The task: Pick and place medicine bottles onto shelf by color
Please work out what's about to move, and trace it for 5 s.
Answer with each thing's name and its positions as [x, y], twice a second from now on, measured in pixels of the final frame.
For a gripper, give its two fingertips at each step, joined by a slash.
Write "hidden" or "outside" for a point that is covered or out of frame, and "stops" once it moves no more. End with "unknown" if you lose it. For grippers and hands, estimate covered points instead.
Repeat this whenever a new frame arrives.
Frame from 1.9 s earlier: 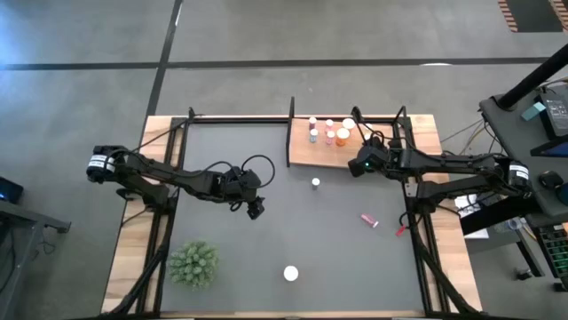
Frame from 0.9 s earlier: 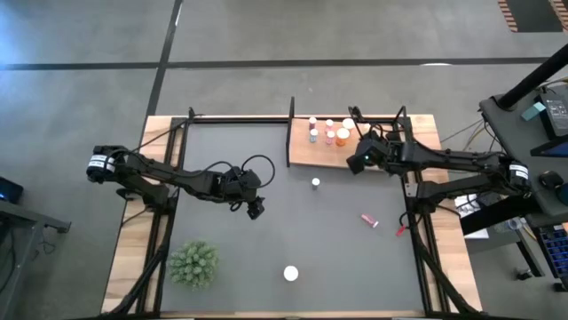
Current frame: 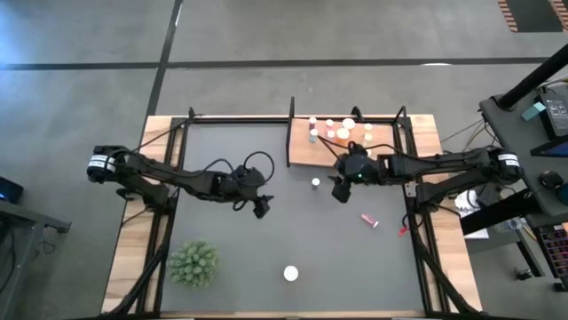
dark bottle with white cap: [315, 184] [315, 184] [315, 184] [315, 184] [315, 184] [315, 184] [315, 184] [316, 168] [314, 161] [312, 158] [310, 154]
robot's left gripper: [264, 185]/[272, 197] [295, 183]/[300, 197] [306, 172]/[313, 184] [313, 172]/[320, 184] [314, 175]/[319, 184] [314, 177]/[319, 186] [315, 178]/[319, 185] [318, 167]/[322, 173] [311, 150]/[316, 154] stops

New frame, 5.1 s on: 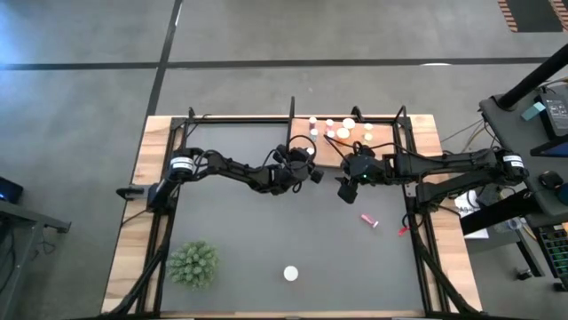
robot's left gripper: [307, 148]/[313, 151] [306, 146]/[312, 149] [306, 146]/[312, 149] [308, 148]/[313, 151] [310, 149]/[316, 152] [310, 150]/[316, 153] [311, 148]/[319, 153] [315, 153]/[323, 159] [313, 173]/[319, 182] [286, 184]/[291, 194] [276, 184]/[281, 193]

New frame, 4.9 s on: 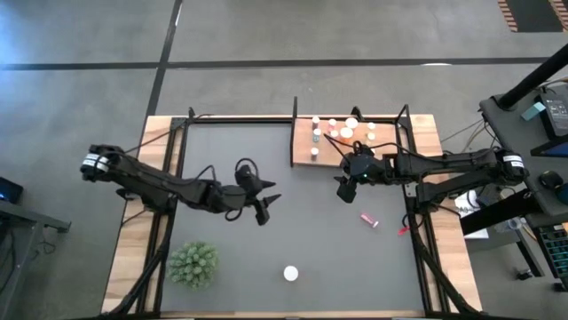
robot's right gripper: [334, 177]/[339, 167] [334, 177]/[339, 167] [330, 173]/[334, 161] [319, 168]/[325, 159] [319, 176]/[324, 169] [323, 195]/[326, 186] [357, 212]/[365, 205] [367, 224]/[375, 216] [371, 225]/[378, 216] [373, 226]/[379, 218] [369, 227]/[372, 222]

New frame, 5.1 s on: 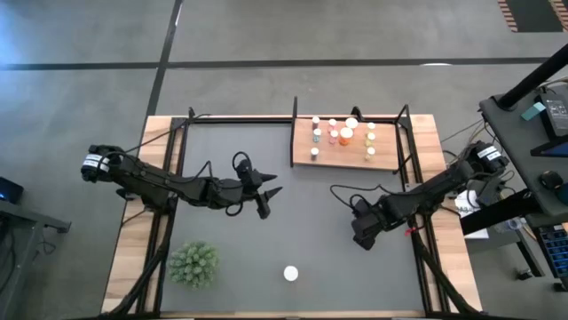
pink bottle with white cap: hidden [342, 222] [325, 220] [323, 218] [321, 217] [319, 215] [316, 216] [315, 215] [315, 216] [313, 202] [310, 187]
robot's left gripper: [277, 177]/[282, 186] [292, 190]/[294, 201] [304, 194]/[305, 207] [308, 206]/[308, 218] [309, 213]/[307, 226] [309, 202]/[309, 215] [310, 205]/[310, 218] [310, 207]/[310, 215] [310, 211]/[309, 218] [310, 210]/[309, 217] [306, 175]/[309, 182]
robot's right gripper: [367, 229]/[370, 224] [345, 229]/[347, 224] [328, 225]/[329, 219] [323, 227]/[324, 220] [322, 222]/[322, 215] [320, 222]/[320, 215] [318, 222]/[317, 215] [317, 221]/[317, 215] [317, 222]/[317, 215] [335, 217]/[334, 205] [347, 179]/[348, 167]

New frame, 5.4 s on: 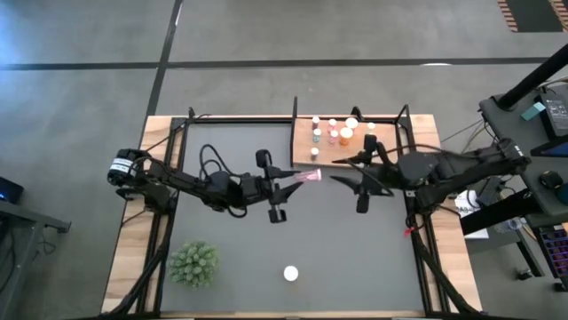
pink bottle with white cap: [308, 176] [308, 180] [310, 183] [310, 181] [310, 182] [310, 182] [319, 169] [330, 152] [339, 138] [338, 138] [335, 146]
robot's left gripper: [300, 171]/[302, 178] [300, 175]/[301, 183] [301, 176]/[302, 184] [301, 176]/[303, 184] [301, 176]/[303, 184] [302, 175]/[304, 183] [306, 171]/[311, 188] [300, 164]/[308, 179] [281, 151]/[291, 162] [259, 141]/[270, 149] [259, 141]/[270, 149]
robot's right gripper: [333, 175]/[334, 163] [318, 185]/[319, 172] [306, 190]/[306, 177] [314, 186]/[314, 173] [315, 185]/[315, 174] [315, 184]/[315, 175] [316, 175]/[317, 166] [326, 152]/[329, 145] [340, 142]/[344, 136] [340, 140]/[344, 135] [336, 150]/[340, 145]

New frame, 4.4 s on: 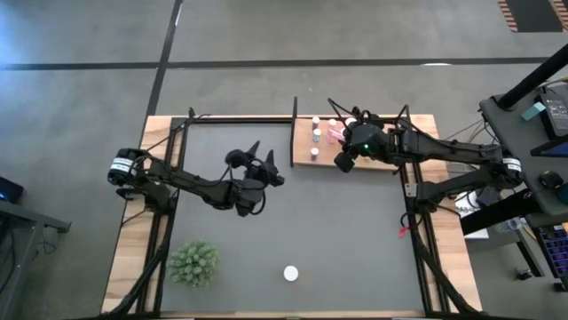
robot's right gripper: [340, 140]/[344, 135] [335, 149]/[339, 144] [342, 159]/[346, 154] [342, 163]/[345, 157] [340, 156]/[342, 150] [339, 152]/[342, 146] [335, 153]/[337, 148] stops

